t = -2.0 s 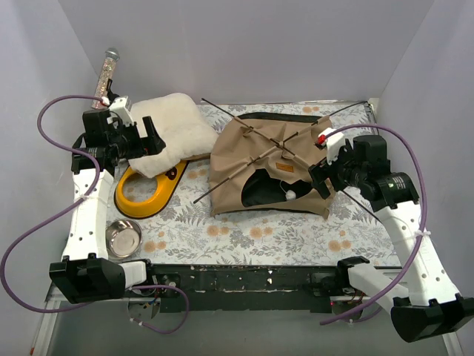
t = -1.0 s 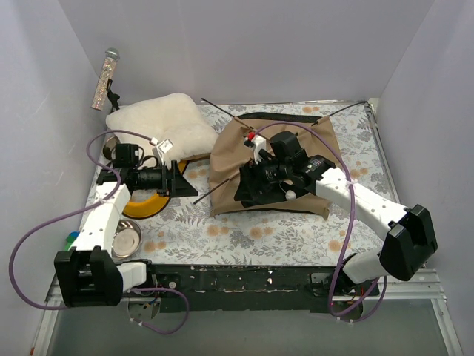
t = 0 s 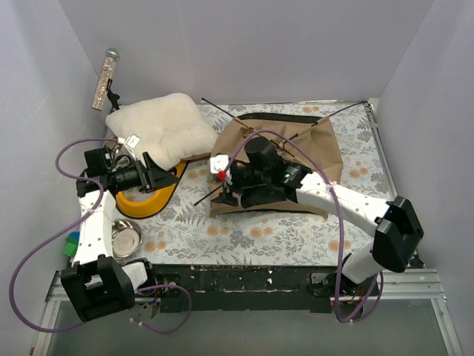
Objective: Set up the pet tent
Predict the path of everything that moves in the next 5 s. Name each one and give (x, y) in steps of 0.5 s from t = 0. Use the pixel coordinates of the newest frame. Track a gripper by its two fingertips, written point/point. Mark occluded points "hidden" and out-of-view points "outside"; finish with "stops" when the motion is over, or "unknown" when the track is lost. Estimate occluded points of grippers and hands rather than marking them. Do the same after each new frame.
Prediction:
tan fabric pet tent with crossed poles: (276, 164) (276, 164) (276, 164) (278, 150) (279, 146) (279, 148) (261, 150) (242, 153) (247, 158) (249, 158) (245, 157)
robot's left gripper: (173, 182)/(180, 178) (168, 185)/(173, 179) (169, 184)/(173, 177) (178, 191)/(186, 193) (206, 181)/(213, 192) (219, 181)/(224, 189) (201, 173)/(202, 174) (176, 181)/(177, 182) (177, 187)/(178, 188) stops
robot's right gripper: (211, 201)/(209, 176) (204, 208)/(199, 199) (202, 195)/(202, 195) (200, 145)/(200, 145) (204, 140)/(204, 140) (204, 138)/(204, 138) (193, 132)/(193, 132) (156, 144)/(156, 144) (184, 154)/(184, 154) (193, 171)/(193, 171) (191, 178)/(191, 178)

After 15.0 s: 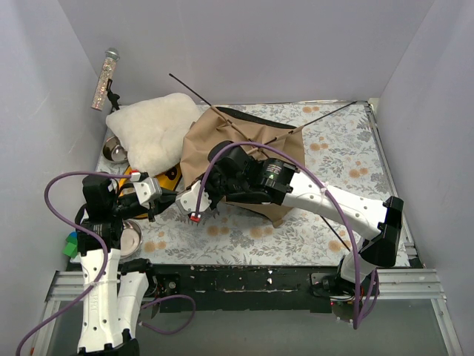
robot's right gripper: (196, 182)/(196, 182) (194, 184)/(194, 184) (193, 176)/(193, 176) (196, 169)/(196, 169) (197, 177)/(197, 177) (196, 176)/(196, 176) (195, 177)/(195, 177) (194, 178)/(194, 178) (195, 179)/(195, 179) (196, 180)/(196, 180) (194, 177)/(194, 177)

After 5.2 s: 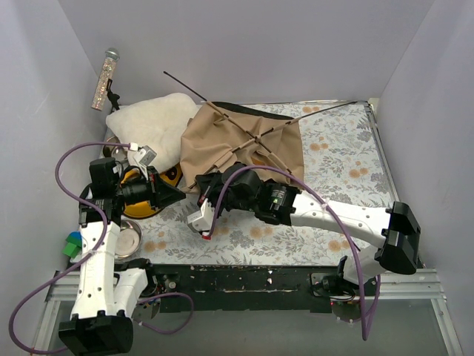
robot's left gripper: (185, 193)/(185, 194) (185, 193)/(186, 194) (186, 194)/(187, 195) (187, 193)/(189, 194) (187, 192)/(189, 193) (186, 191)/(190, 192) (186, 190)/(190, 194) (197, 199)/(199, 201) (199, 197)/(199, 197) (204, 192)/(204, 192) (206, 192)/(206, 192)
robot's right gripper: (196, 179)/(196, 179) (193, 176)/(193, 176) (191, 178)/(191, 178) (194, 180)/(194, 180) (192, 182)/(192, 182) (190, 183)/(190, 183) (198, 188)/(198, 188) (199, 190)/(199, 190) (201, 189)/(201, 189) (205, 187)/(205, 187) (206, 190)/(206, 190)

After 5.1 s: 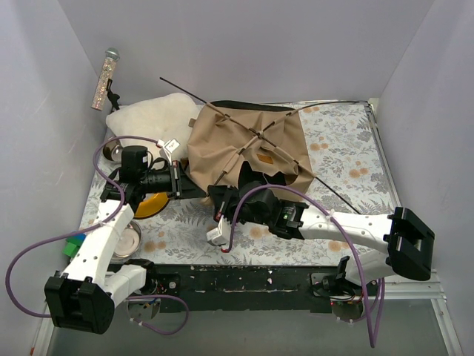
tan fabric pet tent with crossed poles: (250, 154) (255, 165) (254, 168) (253, 168) (253, 168) (253, 168) (255, 171) (259, 167) (264, 149) (273, 123) (281, 113)
robot's left gripper: (206, 192)/(206, 192) (203, 180)/(204, 179) (188, 172)/(201, 171) (185, 165)/(197, 164) (210, 188)/(217, 192) (214, 195)/(221, 200) (216, 201)/(217, 202) (214, 198)/(215, 199) (211, 197)/(211, 198) (213, 180)/(222, 195) (217, 141)/(227, 163)
robot's right gripper: (207, 190)/(207, 190) (206, 207)/(206, 207) (210, 208)/(202, 200) (227, 194)/(221, 175) (270, 154)/(280, 138) (267, 168)/(276, 155) (270, 164)/(271, 162) (280, 153)/(280, 153) (286, 135)/(286, 135) (298, 99)/(298, 99) (310, 85)/(310, 85)

